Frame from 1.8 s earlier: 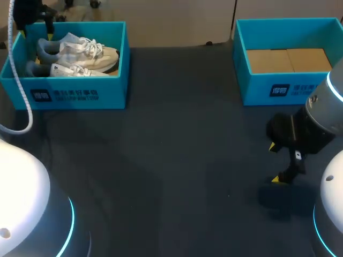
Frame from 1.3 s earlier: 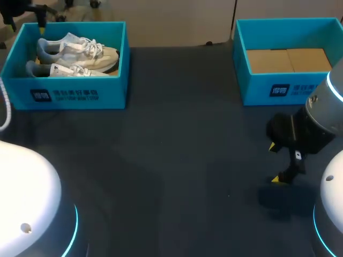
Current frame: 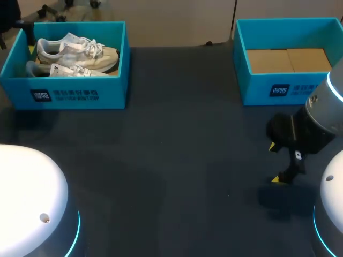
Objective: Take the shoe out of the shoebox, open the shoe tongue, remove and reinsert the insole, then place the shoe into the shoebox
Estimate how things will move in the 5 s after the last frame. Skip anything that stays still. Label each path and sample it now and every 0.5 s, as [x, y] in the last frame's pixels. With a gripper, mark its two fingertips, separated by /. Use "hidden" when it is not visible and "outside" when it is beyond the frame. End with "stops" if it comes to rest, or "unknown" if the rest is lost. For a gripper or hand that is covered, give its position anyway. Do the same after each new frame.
white sneaker with black logo: [70, 82] [70, 82] [70, 82] [70, 82] [70, 82] [70, 82] [70, 82] [71, 81] [72, 80] [69, 70] [65, 57]
robot's left gripper: [30, 50]/[3, 47] [32, 61]/[5, 57] [34, 62]/[8, 59] [35, 69]/[14, 66] [38, 71]/[18, 69] [41, 76]/[22, 74] [41, 80]/[25, 78] [33, 80]/[29, 80] [34, 80]/[30, 79] [28, 72]/[23, 71] [24, 60]/[20, 59]

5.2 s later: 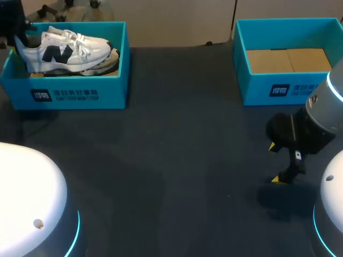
white sneaker with black logo: [63, 52] [58, 44] [55, 41] [56, 44] [56, 50] [56, 61] [68, 85] [90, 114] [107, 133] [119, 145] [138, 159]
robot's left gripper: [23, 54]/[18, 53] [15, 42]/[10, 42] [6, 39]/[1, 39] [6, 43]/[1, 42] [4, 46]/outside [2, 58]/outside [10, 82]/[4, 81] [34, 107]/[28, 106] [55, 130]/[50, 129] [59, 134]/[53, 133] [78, 151]/[73, 150]

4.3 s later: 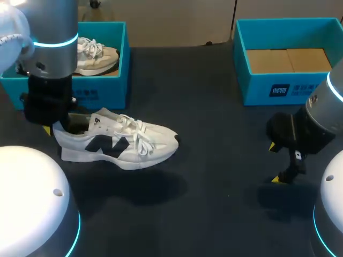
white sneaker with black logo: [115, 141] [126, 152] [153, 167] [173, 176] [187, 180] [192, 181] [195, 181] [197, 182] stops
robot's left gripper: [59, 134]/[53, 133] [68, 142]/[62, 141] [95, 160]/[89, 159] [116, 171]/[111, 170] [133, 173]/[128, 172] [141, 172]/[136, 171] [143, 171]/[139, 170] [148, 173]/[143, 172] [157, 174]/[136, 169] [161, 172]/[131, 167] [153, 166]/[120, 165]

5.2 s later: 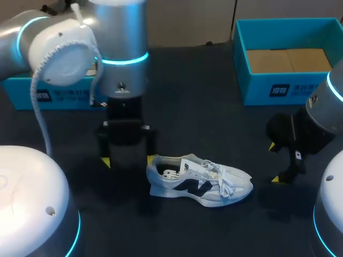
robot's left gripper: [148, 164]/[114, 165] [135, 161]/[100, 168] [122, 153]/[88, 166] [119, 153]/[86, 168] [114, 146]/[86, 167] [109, 142]/[88, 167] [112, 145]/[98, 171] [111, 148]/[100, 173] [114, 153]/[105, 178] stops

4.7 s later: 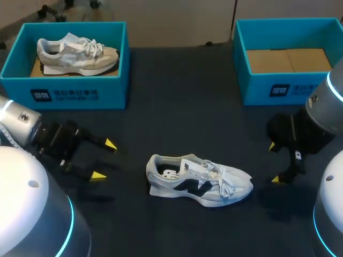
robot's left gripper: [114, 152]/[105, 177] [116, 154]/[109, 178] [122, 155]/[116, 179] [133, 159]/[127, 183] [135, 160]/[130, 184] [134, 162]/[128, 184] [139, 163]/[133, 186] [151, 164]/[145, 187] [159, 166]/[154, 188] [165, 167]/[160, 189] [168, 168]/[164, 190]

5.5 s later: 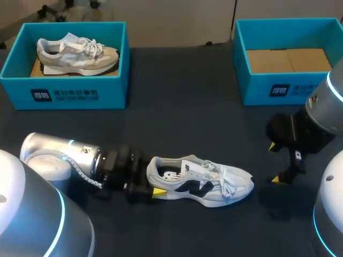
robot's right gripper: [276, 181]/[273, 153] [276, 181]/[273, 153] [276, 181]/[273, 153] [275, 179]/[272, 151] [252, 169]/[261, 146] [230, 171]/[253, 154] [225, 167]/[251, 152] [207, 169]/[241, 162] [188, 170]/[221, 166] [181, 165]/[215, 161] [174, 167]/[206, 161]

